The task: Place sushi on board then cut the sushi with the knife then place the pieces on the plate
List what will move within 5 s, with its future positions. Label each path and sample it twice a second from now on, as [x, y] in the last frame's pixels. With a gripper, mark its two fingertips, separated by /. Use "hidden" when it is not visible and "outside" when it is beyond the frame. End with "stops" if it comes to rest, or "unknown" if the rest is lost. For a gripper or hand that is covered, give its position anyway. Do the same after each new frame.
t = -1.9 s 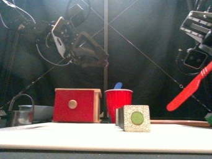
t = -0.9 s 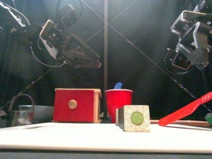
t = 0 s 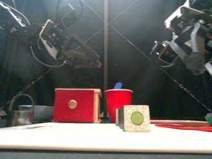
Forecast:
sushi piece with red centre: [125, 117] [125, 117] [125, 117] [125, 117] [125, 117] [125, 117] [125, 117] [137, 110] [157, 102] [155, 108] [148, 113]
robot's left gripper: [93, 66]/[88, 59] [92, 65]/[90, 57] [78, 70]/[80, 64] [68, 70]/[70, 64] [66, 71]/[68, 66] [66, 72]/[67, 66] [66, 72]/[67, 67] [65, 73]/[66, 67] [65, 73]/[66, 67] [65, 72]/[66, 66] [66, 69]/[65, 65]
robot's right gripper: [184, 76]/[210, 91] [145, 77]/[148, 89] [122, 86]/[120, 95] [119, 96]/[116, 104] [115, 101]/[113, 109] [115, 101]/[113, 109] [116, 102]/[114, 109] [122, 104]/[121, 109] [154, 93]/[158, 98] [146, 103]/[155, 106] [137, 111]/[147, 114]

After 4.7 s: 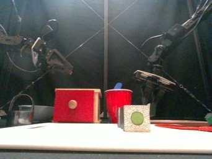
sushi piece with red centre: [149, 110] [146, 115] [149, 116] stops
sushi piece with green centre: [128, 118] [128, 118] [128, 118] [128, 118] [128, 118] [128, 118] [128, 118] [128, 118] [132, 115] [151, 102] [160, 102]
robot's left gripper: [66, 71]/[66, 66] [67, 69]/[65, 64] [66, 69]/[64, 64] [67, 68]/[65, 63] [69, 67]/[69, 61] [71, 66]/[72, 60] [71, 69]/[72, 63] [70, 70]/[72, 64] stops
robot's right gripper: [140, 106]/[150, 109] [138, 111]/[147, 114] [138, 112]/[150, 114] [138, 106]/[152, 109] [152, 83]/[163, 90] [143, 78]/[143, 89] [123, 89]/[120, 97] [126, 98]/[121, 104] [125, 104]/[121, 108] [136, 96]/[136, 100] [164, 100]/[171, 103]

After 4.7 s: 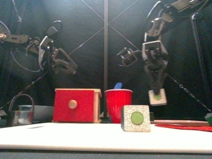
sushi piece with green centre: [158, 97] [162, 105] [164, 112] [161, 116] [159, 117] stops
robot's left gripper: [69, 72]/[71, 65] [70, 70]/[71, 64] [69, 68]/[68, 63] [66, 68]/[63, 64] [64, 66]/[61, 61] [66, 64]/[64, 59] [69, 67]/[70, 60] stops
robot's right gripper: [154, 91]/[157, 95] [157, 104]/[165, 106] [157, 110]/[166, 112] [151, 113]/[165, 116] [149, 108]/[164, 110] [138, 77]/[146, 85] [131, 82]/[130, 91] [131, 89]/[127, 98] [125, 90]/[122, 99] [128, 94]/[124, 103] [125, 102]/[123, 107]

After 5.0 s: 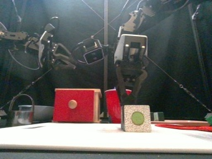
sushi piece with red centre: [132, 118] [148, 115] [164, 111] [175, 110] [170, 114] [172, 116] [171, 116] stops
robot's left gripper: [69, 67]/[71, 60] [69, 67]/[71, 60] [68, 68]/[70, 61] [66, 71]/[67, 65] [64, 74]/[64, 69] [63, 74]/[63, 69] [63, 75]/[63, 70] [63, 75]/[63, 70] [66, 72]/[67, 67] [68, 77]/[72, 70] [69, 79]/[73, 72]
robot's right gripper: [125, 102]/[123, 107] [144, 96]/[144, 101] [176, 103]/[185, 104] [166, 110]/[176, 112] [160, 112]/[170, 114] [163, 115]/[173, 116] [160, 114]/[175, 116] [152, 100]/[165, 103] [142, 76]/[149, 82] [151, 79]/[145, 88] [136, 84]/[129, 92]

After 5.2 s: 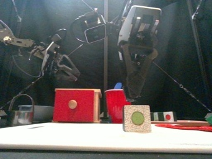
sushi piece with green centre: [137, 118] [137, 118] [137, 118] [137, 118] [142, 114] [152, 105] [170, 96] [187, 100] [182, 112] [179, 117] [181, 117]
robot's left gripper: [70, 78]/[74, 72] [70, 78]/[74, 71] [71, 78]/[74, 71] [71, 77]/[74, 70] [71, 77]/[75, 70] [71, 77]/[75, 70] [72, 75]/[75, 68] [74, 71]/[76, 63] [74, 70]/[76, 63] [74, 70]/[76, 63] [76, 68]/[78, 61]
robot's right gripper: [133, 84]/[126, 92] [132, 88]/[125, 97] [133, 89]/[127, 97] [134, 88]/[127, 95] [137, 96]/[128, 103] [132, 103]/[129, 106] [159, 89]/[161, 91] [184, 100]/[193, 100] [172, 110]/[184, 112] [173, 110]/[187, 112] [158, 67]/[165, 77]

